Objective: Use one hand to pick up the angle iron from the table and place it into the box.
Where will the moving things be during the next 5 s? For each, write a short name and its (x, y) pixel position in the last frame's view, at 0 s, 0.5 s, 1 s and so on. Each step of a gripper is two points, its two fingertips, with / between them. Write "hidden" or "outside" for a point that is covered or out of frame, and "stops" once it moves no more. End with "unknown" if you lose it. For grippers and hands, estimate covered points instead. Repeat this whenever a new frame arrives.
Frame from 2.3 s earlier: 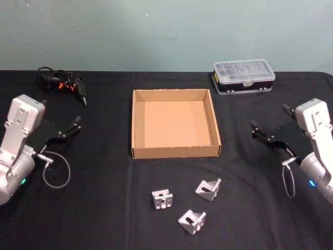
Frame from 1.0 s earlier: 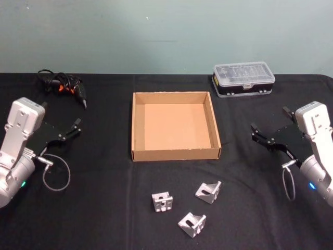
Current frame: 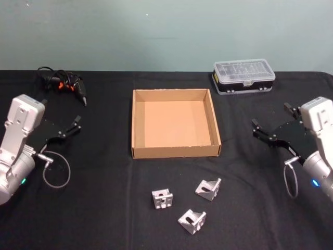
robot's right gripper: (256, 123)/(285, 107) (262, 126)/(292, 108) (259, 146)/(283, 124) (246, 184)/(263, 158) (235, 205)/(251, 177) (225, 215)/(240, 186) (216, 217)/(231, 188) (209, 211)/(223, 183) (203, 208)/(218, 181) (202, 201)/(218, 176) (200, 196)/(217, 171)

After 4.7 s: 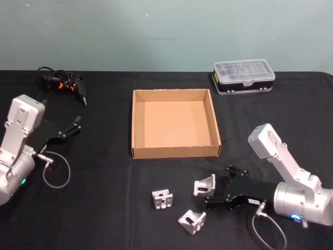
silver angle bracket: (205, 186) (205, 189) (205, 189) (206, 177) (208, 166) (208, 149) (202, 122) (195, 114) (192, 116) (191, 121) (193, 126)
robot's right gripper: (201, 198)/(218, 173) (201, 196)/(218, 171) (203, 193)/(216, 175) (206, 190)/(214, 178) (207, 183)/(215, 172) (209, 153)/(219, 142) (202, 124)/(213, 115) (192, 115)/(204, 106) (189, 117)/(200, 109) (189, 120)/(200, 112) (190, 122)/(201, 113)

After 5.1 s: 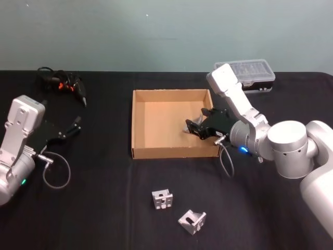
robot's right gripper: (189, 123)/(202, 113) (191, 116)/(215, 100) (205, 113)/(230, 97) (222, 128)/(247, 109) (227, 163)/(250, 139) (219, 201)/(236, 170) (211, 226)/(225, 191) (203, 241)/(216, 205) (196, 242)/(212, 208) (191, 242)/(207, 209) (187, 241)/(204, 209)

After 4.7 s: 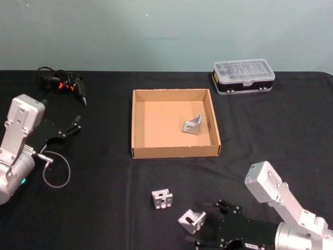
silver angle bracket: (193, 222) (193, 222) (193, 224) (191, 224) (193, 192) (196, 152) (183, 138) (171, 124) (171, 127) (175, 129) (177, 134)
robot's right gripper: (190, 242)/(206, 209) (186, 241)/(203, 209) (187, 236)/(202, 210) (190, 230)/(199, 215) (194, 215)/(203, 200) (196, 158)/(207, 146) (177, 131)/(188, 120) (167, 126)/(178, 116) (167, 130)/(177, 120) (171, 130)/(181, 120) (168, 131)/(184, 117)

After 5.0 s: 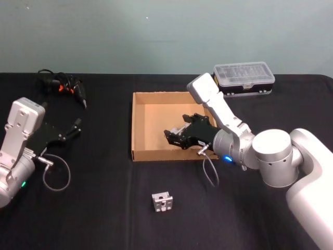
robot's right gripper: (168, 131)/(184, 117) (170, 125)/(193, 105) (184, 126)/(206, 102) (188, 146)/(203, 114) (184, 176)/(191, 137) (179, 201)/(181, 161) (172, 212)/(173, 173) (167, 218)/(167, 180) (163, 220)/(164, 183) (162, 217)/(164, 181) (160, 210)/(162, 187)

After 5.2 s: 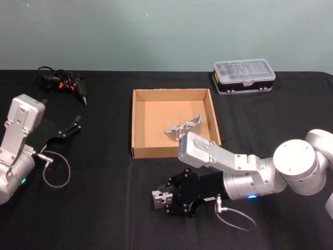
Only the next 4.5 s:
silver angle bracket: (162, 199) (164, 198) (163, 171) (169, 134) (165, 120) (156, 123) (153, 127) (152, 131) (153, 135) (154, 138)
robot's right gripper: (160, 207)/(161, 192) (162, 202)/(163, 198) (161, 171)/(162, 168) (171, 125)/(173, 122) (160, 117)/(162, 114) (151, 122)/(153, 120) (148, 129)/(150, 127) (148, 131)/(151, 127) (144, 128)/(156, 114) (150, 120)/(173, 99)

